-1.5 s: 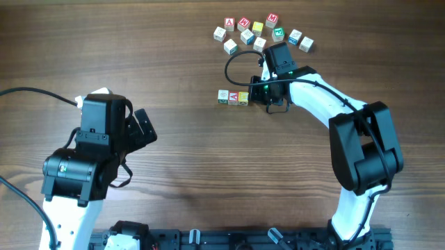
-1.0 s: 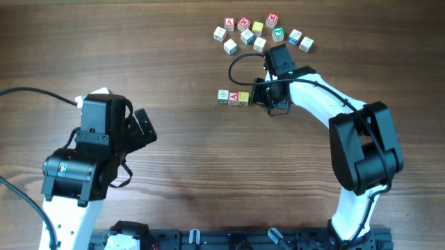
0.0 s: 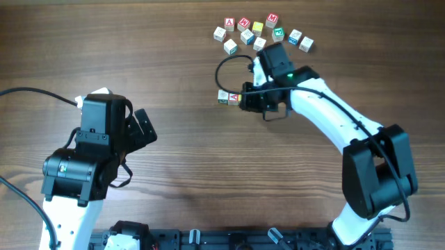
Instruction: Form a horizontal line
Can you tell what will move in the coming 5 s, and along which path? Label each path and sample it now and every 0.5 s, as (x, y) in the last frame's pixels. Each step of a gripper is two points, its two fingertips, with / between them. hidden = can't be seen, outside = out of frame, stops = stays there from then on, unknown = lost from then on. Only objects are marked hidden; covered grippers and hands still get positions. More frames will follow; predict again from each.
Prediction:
robot's right gripper: (243, 106)/(243, 106) (224, 73)/(224, 73) (219, 69)/(220, 69) (224, 75)/(225, 75) (223, 81)/(224, 81) (226, 86)/(226, 86) stops

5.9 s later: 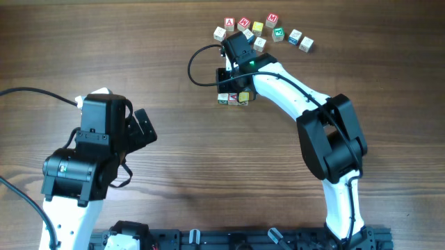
robot's right gripper: (224, 85)/(224, 85) (250, 78)/(250, 78) (271, 87)/(272, 87) (309, 81)/(309, 81) (335, 123)/(335, 123) (367, 146)/(379, 149) (354, 142)/(391, 153) (358, 143)/(395, 157) (385, 145)/(417, 171) (388, 134)/(405, 162) (392, 134)/(404, 162)

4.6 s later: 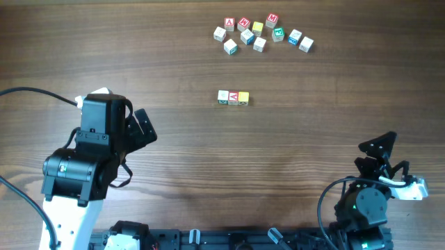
robot's left gripper: (104, 137)/(144, 121) (105, 137)/(144, 121) (104, 137)/(144, 121) (108, 177)/(144, 161) (102, 182)/(136, 164) (85, 149)/(117, 128) (82, 134)/(114, 116) (83, 133)/(115, 115) (83, 132)/(115, 115) (93, 138)/(120, 123) (100, 142)/(127, 126)

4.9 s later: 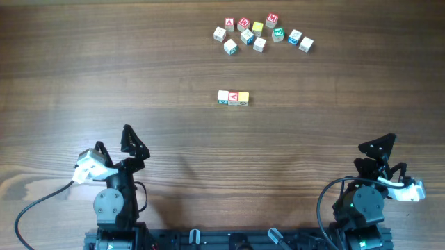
robot's right gripper: (392, 135)/(404, 162) (392, 135)/(404, 162) (392, 135)/(404, 162) (380, 129)/(403, 155) (318, 128)/(359, 126) (311, 131)/(350, 124) (325, 127)/(366, 126) (325, 127)/(366, 126) (321, 128)/(361, 125) stops

